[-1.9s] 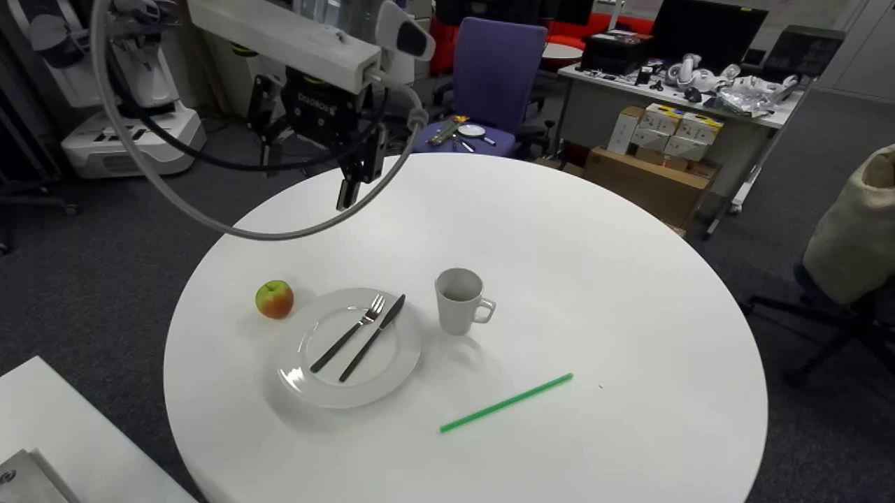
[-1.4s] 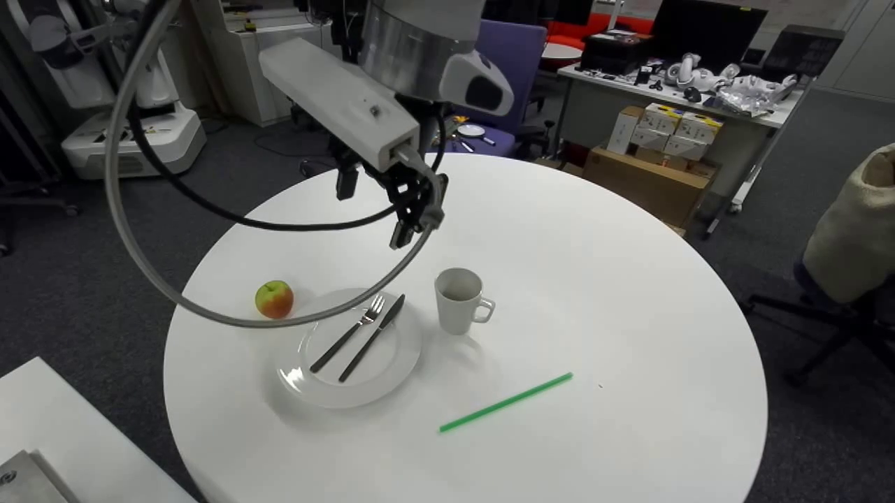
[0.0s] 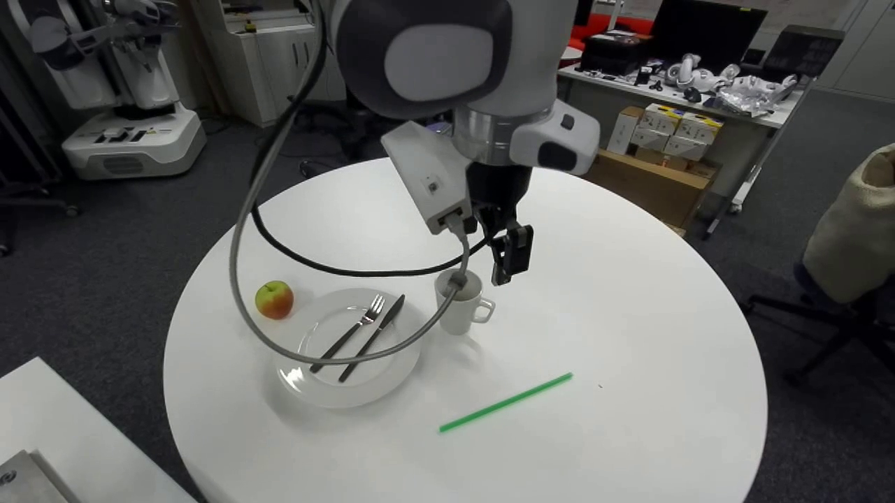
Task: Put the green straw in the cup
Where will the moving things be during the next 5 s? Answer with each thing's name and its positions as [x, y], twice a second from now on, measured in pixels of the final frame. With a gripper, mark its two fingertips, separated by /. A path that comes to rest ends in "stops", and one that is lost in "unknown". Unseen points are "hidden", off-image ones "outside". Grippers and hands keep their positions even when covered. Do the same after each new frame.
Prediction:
gripper: [502, 282]/[471, 237] [525, 328]/[501, 283] [546, 357]/[523, 312] [544, 360]/[521, 314] [531, 369]/[510, 324] [516, 401]/[497, 358] [528, 413]/[509, 368] [530, 415]/[508, 369] [532, 415]/[511, 375] [524, 404]/[516, 390] [520, 398]/[520, 396]

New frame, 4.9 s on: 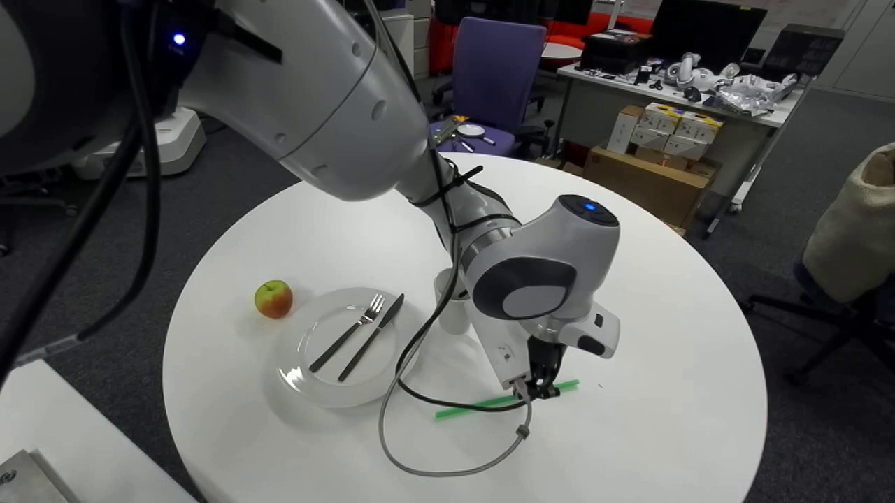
green straw: [508, 400] [520, 388] [535, 365] [544, 322] [540, 288] [546, 265] [555, 246] [531, 238] [510, 241] [513, 245] [515, 249]
gripper: [520, 397]/[520, 396] [524, 396]/[523, 395] [549, 365]/[549, 364] [558, 321]/[557, 320] [542, 284]/[541, 283] [559, 261]/[558, 259] [561, 243]/[560, 242] [533, 233]/[532, 232] [514, 238]/[513, 236] [518, 240]/[518, 240] [519, 243]/[519, 242]

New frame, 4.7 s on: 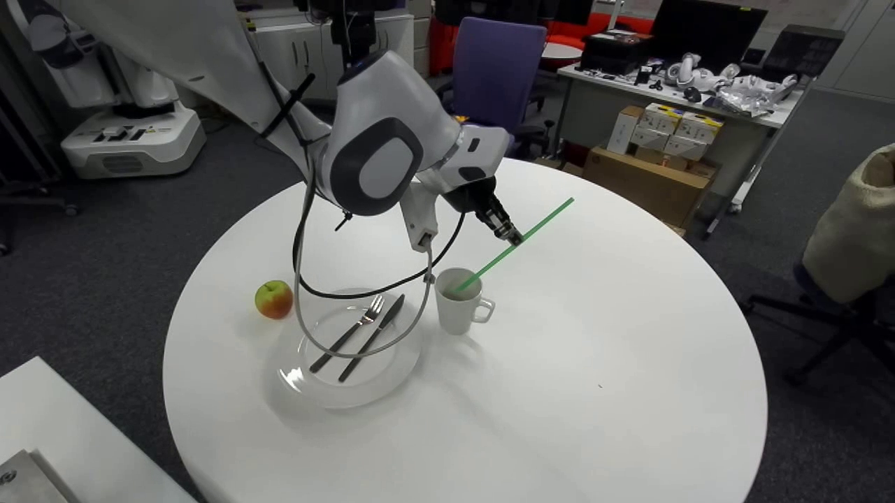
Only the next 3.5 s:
green straw: [515, 245] [514, 253] [505, 270] [489, 252] [487, 260] stops
gripper: [519, 241]/[518, 240] [516, 250]/[516, 250] [505, 269]/[505, 269] [509, 272]/[503, 260] [532, 244]/[516, 212] [529, 221]/[510, 184] [492, 255]/[471, 215] [453, 317]/[425, 278]

